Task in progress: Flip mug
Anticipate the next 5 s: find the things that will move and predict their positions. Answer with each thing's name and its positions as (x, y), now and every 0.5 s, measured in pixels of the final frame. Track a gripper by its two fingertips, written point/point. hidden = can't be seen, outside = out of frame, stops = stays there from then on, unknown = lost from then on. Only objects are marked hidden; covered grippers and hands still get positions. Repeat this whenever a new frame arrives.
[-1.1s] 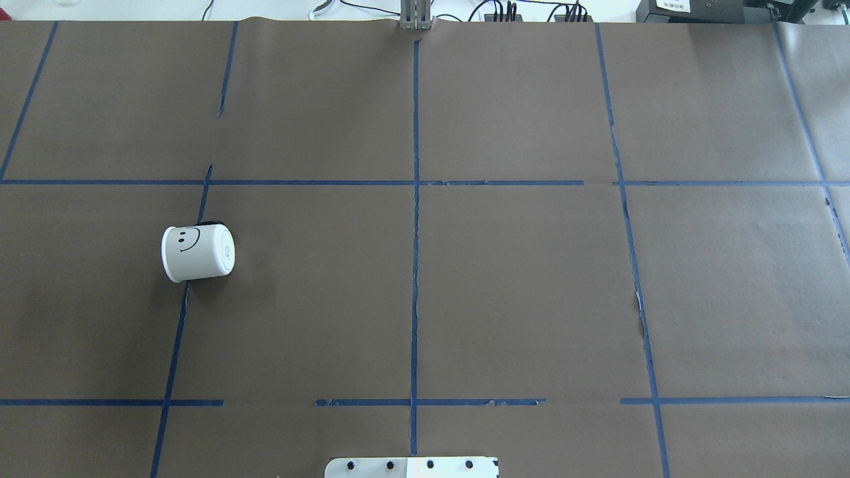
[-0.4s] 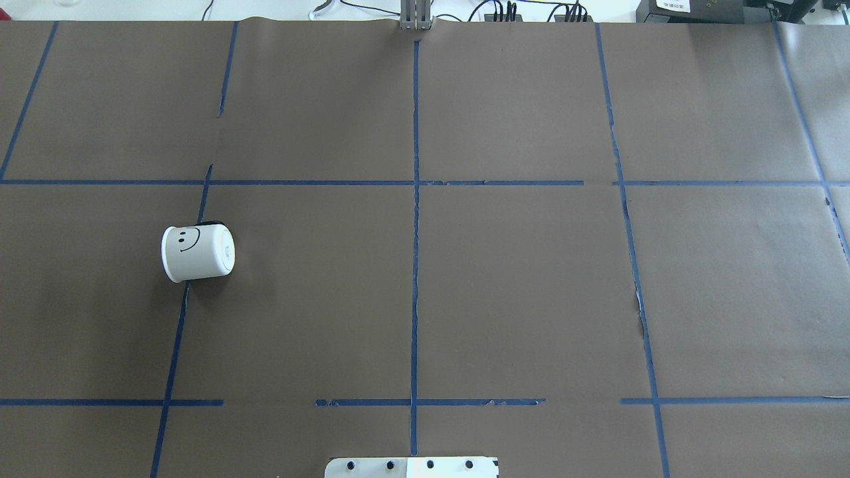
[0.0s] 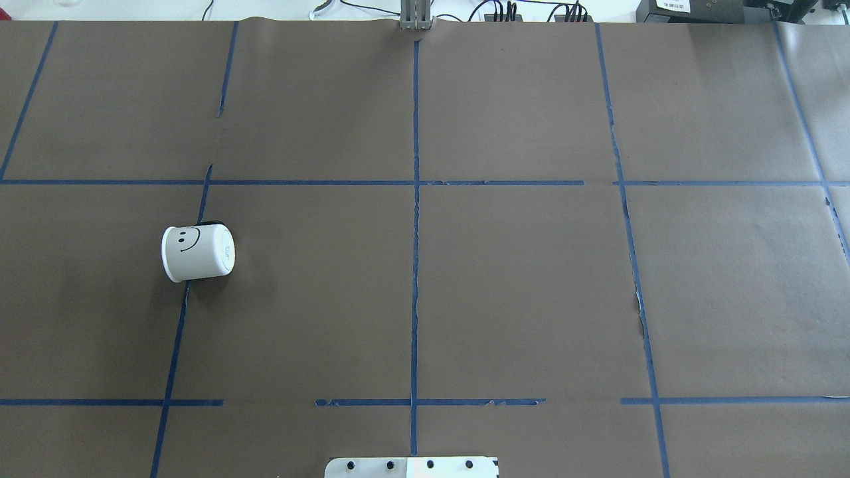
white smiley mug: (198, 252) (198, 252) (198, 252) (198, 252) (198, 252) (199, 253) (204, 254) (229, 244) (263, 228) (304, 223) (353, 224)
black robot gripper: outside outside outside (92, 208)/(63, 226) (139, 220)/(122, 239) (176, 233)/(168, 249) (203, 245)/(196, 255) (227, 237)/(221, 245) (266, 216)/(260, 224) (321, 207)/(313, 214) (379, 210)/(370, 217)

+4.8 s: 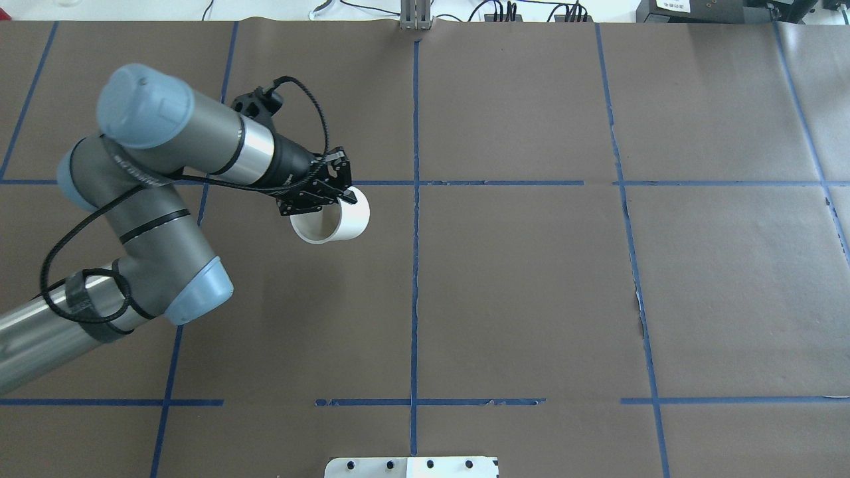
white smiley mug: (331, 216) (395, 239) (413, 260) stops
black robot gripper: (356, 199)/(347, 207) (424, 231)/(416, 236) (441, 252)/(428, 258) (453, 236)/(410, 256) (295, 193)/(270, 198) (163, 158)/(154, 150) outside outside outside outside outside

